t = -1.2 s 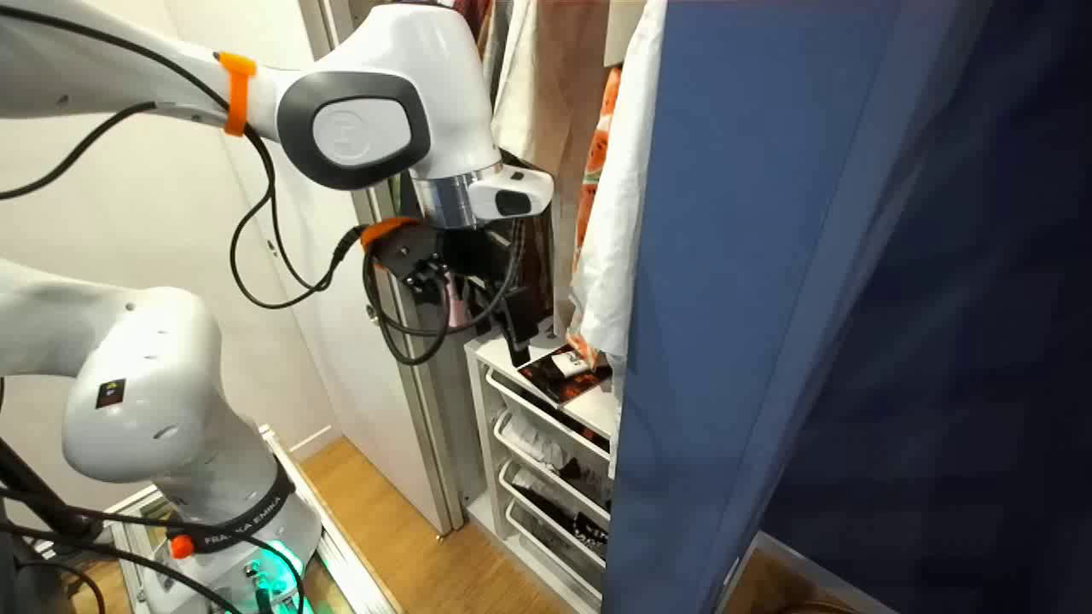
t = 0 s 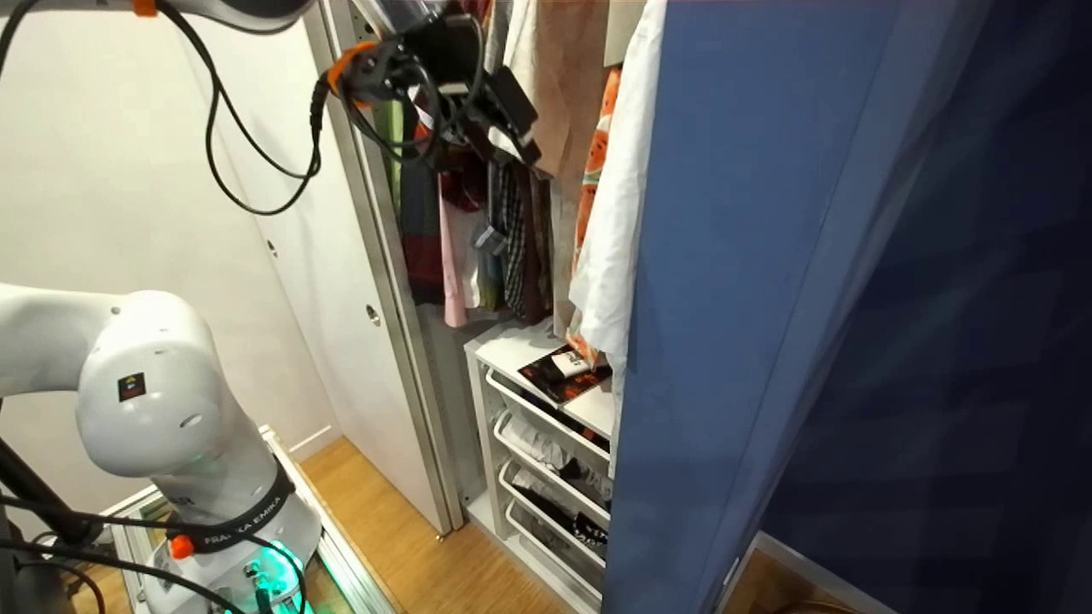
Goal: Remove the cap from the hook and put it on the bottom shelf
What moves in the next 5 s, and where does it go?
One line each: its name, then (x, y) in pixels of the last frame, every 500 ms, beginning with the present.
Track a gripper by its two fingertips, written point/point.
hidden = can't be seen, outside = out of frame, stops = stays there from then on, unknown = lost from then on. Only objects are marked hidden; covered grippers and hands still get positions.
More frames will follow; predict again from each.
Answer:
beige baseball cap: (628, 10) (628, 10) (628, 10) (628, 10) (628, 10) (628, 10) (625, 8) (614, 3) (588, 1) (556, 24) (538, 134)
black robot gripper: (532, 160)/(529, 121) (516, 58)/(561, 33) outside outside outside outside outside outside outside outside (538, 68)/(546, 61)

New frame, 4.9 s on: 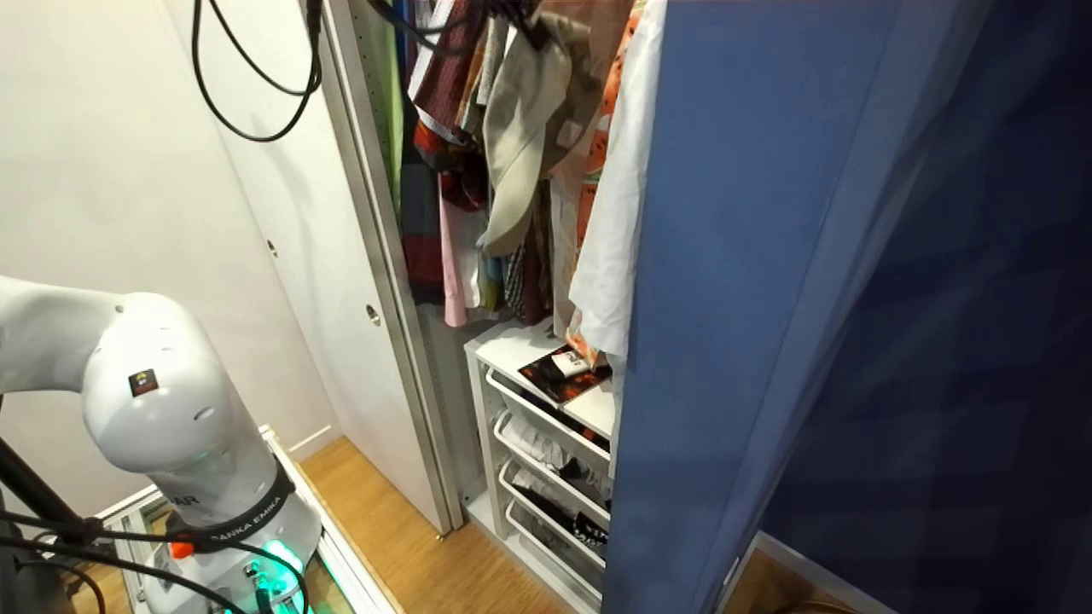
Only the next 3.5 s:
beige baseball cap: (539, 113) (534, 260) (536, 268) (526, 309) (554, 337) (566, 357) stops
black robot gripper: (537, 44)/(546, 38) (541, 210)/(550, 205) (544, 218)/(553, 213) (548, 274)/(556, 269) (578, 306)/(586, 301) (598, 332)/(609, 326) (558, 317)/(594, 309) (510, 319)/(544, 309)

